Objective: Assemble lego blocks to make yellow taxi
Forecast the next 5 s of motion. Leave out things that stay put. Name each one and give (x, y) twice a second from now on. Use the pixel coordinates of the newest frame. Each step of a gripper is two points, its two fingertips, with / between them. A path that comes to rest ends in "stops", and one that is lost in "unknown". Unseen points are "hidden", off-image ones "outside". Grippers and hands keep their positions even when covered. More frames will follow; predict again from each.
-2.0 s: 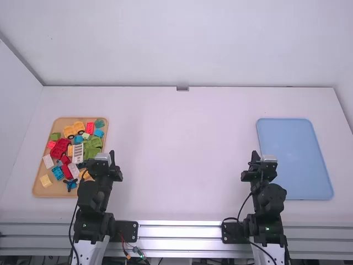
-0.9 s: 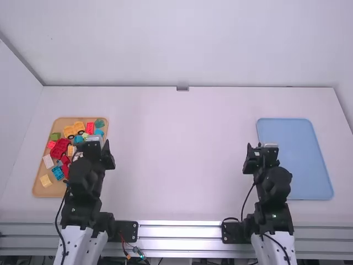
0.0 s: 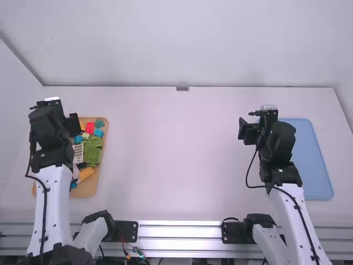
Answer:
yellow wheeled lego car base: (74, 130) (74, 130) (74, 130) (74, 130) (74, 130) (75, 130) (76, 130) (78, 127) (93, 113) (136, 107) (170, 132)
robot's left gripper: (43, 121)/(69, 116) (16, 109)/(46, 109) (33, 109)/(54, 117) (55, 117)/(67, 131) (64, 126)/(73, 139) (66, 128)/(73, 139) (69, 128)/(75, 138) (69, 129)/(74, 136) (87, 113)/(91, 121) (137, 104)/(137, 114) (160, 124)/(161, 136)
robot's right gripper: (240, 118)/(262, 116) (237, 111)/(262, 109) (234, 111)/(259, 108) (225, 111)/(250, 106) (225, 109)/(250, 104) (222, 109)/(247, 103) (222, 109)/(247, 103) (222, 109)/(247, 103) (222, 109)/(247, 103) (226, 108)/(251, 103) (232, 107)/(257, 103)

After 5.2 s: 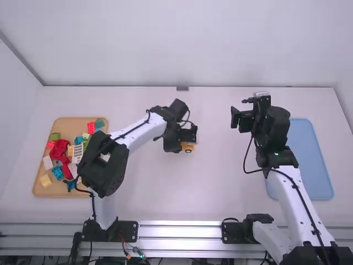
yellow wheeled lego car base: (183, 145) (182, 154) (182, 161) stops
robot's left gripper: (177, 139)/(177, 151) (178, 153)/(179, 164) (177, 148)/(179, 168) (171, 116)/(180, 136) (108, 92)/(132, 98) (51, 123)/(76, 113) (35, 152)/(56, 134) (24, 188)/(46, 169) (35, 181)/(49, 168) (39, 183)/(51, 171) (42, 186)/(52, 175)

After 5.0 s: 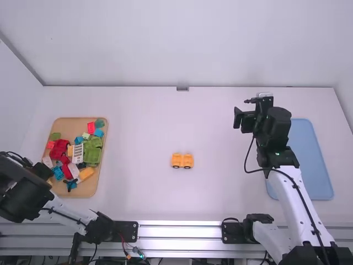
pale yellow square lego brick: (46, 181) (46, 181) hidden hidden hidden hidden (142, 126) (154, 149) (156, 156) (157, 159) (157, 159)
robot's left gripper: (42, 186)/(52, 175) (42, 189)/(53, 179) (44, 188)/(53, 181) (45, 187)/(51, 183) (36, 182)/(42, 177) (59, 132)/(66, 131) (137, 129)/(140, 135) (151, 148)/(151, 153) (153, 154)/(154, 159) (154, 150)/(154, 170) (165, 132)/(164, 152)

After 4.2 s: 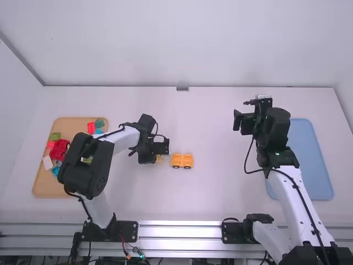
pale yellow square lego brick: (157, 159) (157, 159) (157, 159) (157, 159) (157, 159) (157, 159) (157, 159) (158, 160) (158, 155) (159, 153) (164, 152)
robot's left gripper: (153, 156)/(154, 162) (155, 150)/(156, 169) (174, 123)/(172, 145) (154, 125)/(151, 147) (149, 136)/(149, 156) (158, 145)/(156, 164) (159, 154)/(157, 168) (159, 157)/(158, 163) (159, 150)/(160, 161) (159, 152)/(159, 158) (163, 150)/(163, 156)
robot's right gripper: (235, 111)/(260, 108) (235, 111)/(260, 108) (229, 112)/(253, 107) (225, 112)/(248, 107) (213, 126)/(232, 112) (193, 141)/(207, 124) (193, 144)/(204, 125) (189, 146)/(199, 127) (191, 150)/(200, 130) (191, 151)/(200, 131) (190, 158)/(197, 137)

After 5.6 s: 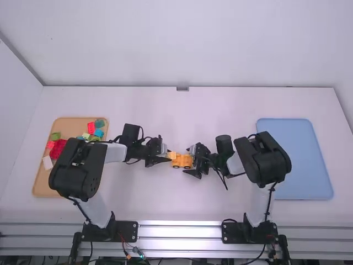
pale yellow square lego brick: (171, 156) (174, 156) (176, 157) (177, 159) (180, 159) (179, 159) stops
robot's left gripper: (171, 153)/(171, 160) (176, 153)/(176, 159) (176, 156)/(176, 162) (177, 156)/(177, 162) (180, 158)/(180, 161) (179, 157)/(179, 162) (178, 156)/(178, 162) (177, 156)/(177, 162) (176, 151)/(176, 163) (177, 154)/(177, 156) (178, 157)/(178, 157)

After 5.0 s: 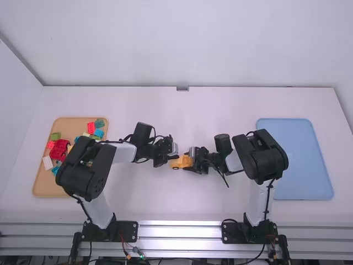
robot's left gripper: (178, 157)/(178, 157) (177, 157)/(177, 157) (177, 157)/(177, 157) (178, 159)/(178, 159) (179, 158)/(179, 158) (178, 160)/(178, 160) (177, 160)/(177, 160) (178, 160)/(178, 160) (175, 130)/(176, 143) (151, 109)/(166, 128) (81, 120)/(106, 116)
robot's right gripper: (183, 167)/(184, 155) (184, 167)/(184, 155) (184, 167)/(184, 155) (183, 167)/(184, 156) (183, 167)/(184, 156) (183, 167)/(184, 156) (184, 167)/(184, 155) (183, 167)/(184, 156) (184, 169)/(185, 152) (190, 169)/(196, 149) (196, 159)/(205, 138)

